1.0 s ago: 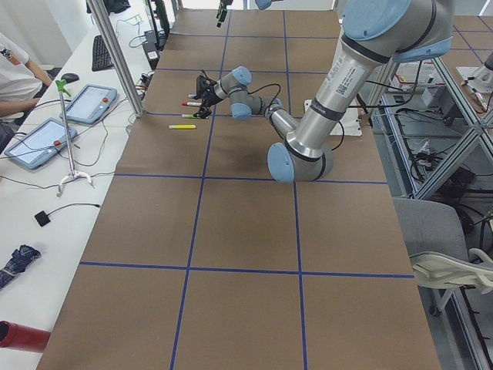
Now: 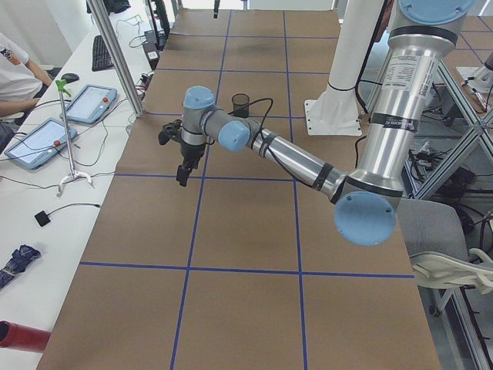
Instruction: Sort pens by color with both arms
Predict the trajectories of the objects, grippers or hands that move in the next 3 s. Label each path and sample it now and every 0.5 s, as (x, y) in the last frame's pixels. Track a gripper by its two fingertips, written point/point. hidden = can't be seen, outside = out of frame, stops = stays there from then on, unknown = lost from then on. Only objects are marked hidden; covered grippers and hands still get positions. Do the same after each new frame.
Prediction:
robot's left gripper: (183, 183)/(194, 167) (180, 222)/(192, 201) (182, 236)/(193, 213) (190, 240)/(200, 216) (197, 250)/(205, 225) (206, 254)/(214, 228) (209, 251)/(216, 225)
robot's right gripper: (217, 21)/(218, 15) (222, 17)/(223, 12) (226, 14)/(226, 9) (227, 15)/(228, 9) (228, 15)/(229, 9) (230, 16)/(231, 10) (233, 15)/(234, 10)

